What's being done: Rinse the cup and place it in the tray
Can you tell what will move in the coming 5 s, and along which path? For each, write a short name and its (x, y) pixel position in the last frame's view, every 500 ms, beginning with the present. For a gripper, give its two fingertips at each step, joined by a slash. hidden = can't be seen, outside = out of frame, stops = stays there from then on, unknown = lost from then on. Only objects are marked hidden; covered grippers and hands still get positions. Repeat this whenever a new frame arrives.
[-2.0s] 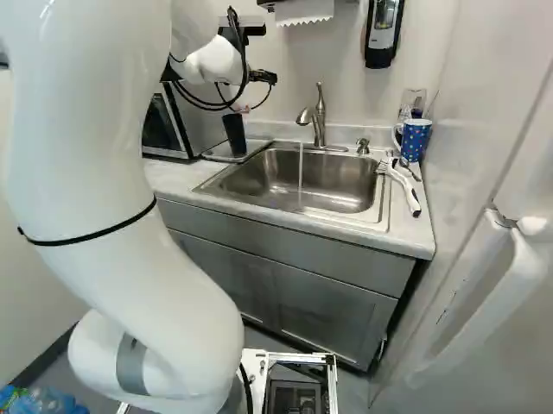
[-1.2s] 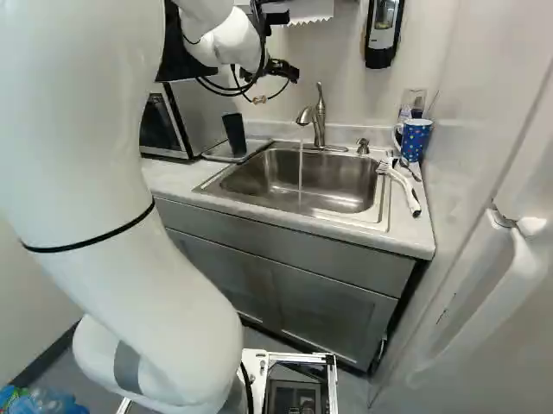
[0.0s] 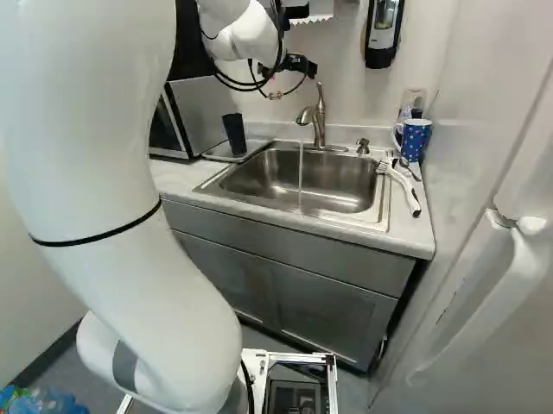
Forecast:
black two-finger gripper: (274, 73)/(313, 76) (280, 72)/(319, 75) (281, 72)/(320, 75) (282, 72)/(321, 75) (283, 73)/(321, 75) (283, 73)/(321, 76) (283, 75)/(321, 78) (282, 79)/(321, 81) (280, 83)/(320, 85) (278, 86)/(318, 88) (273, 86)/(313, 87)

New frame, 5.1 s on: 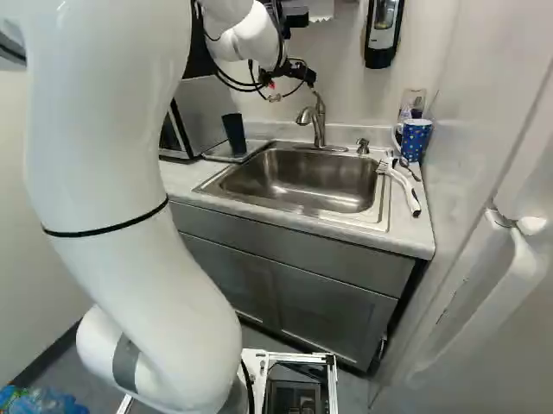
black two-finger gripper: (272, 85)/(312, 87) (257, 87)/(299, 89) (247, 96)/(289, 99) (242, 109)/(284, 112) (244, 124)/(287, 126) (252, 134)/(296, 136) (260, 135)/(303, 137) stops

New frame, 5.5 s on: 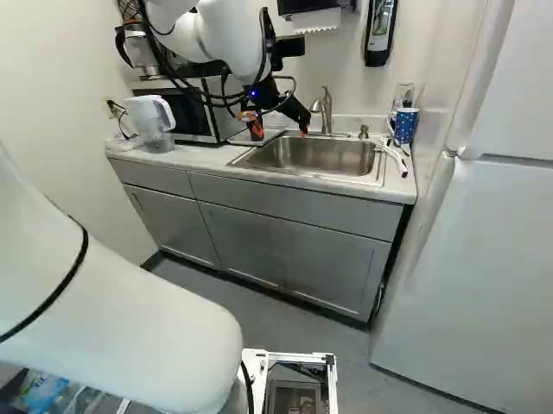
black two-finger gripper: (261, 135)/(304, 137) (261, 135)/(304, 137) (261, 135)/(304, 137) (260, 136)/(303, 139) (260, 138)/(302, 141) (258, 141)/(301, 144) (254, 150)/(297, 153) (250, 159)/(293, 161) (244, 169)/(287, 173) (239, 181)/(281, 184) (236, 187)/(278, 191)

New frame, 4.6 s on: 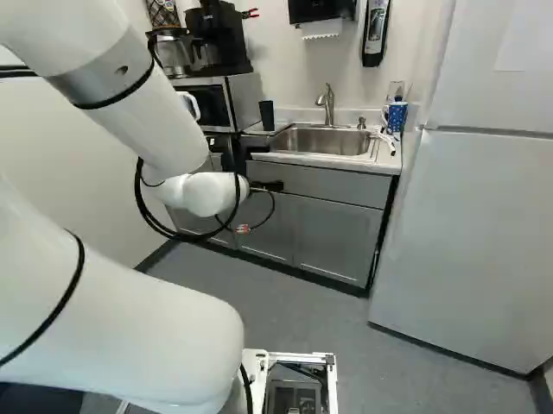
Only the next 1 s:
black two-finger gripper: (238, 183)/(280, 186) (236, 188)/(278, 192) (234, 194)/(275, 197)

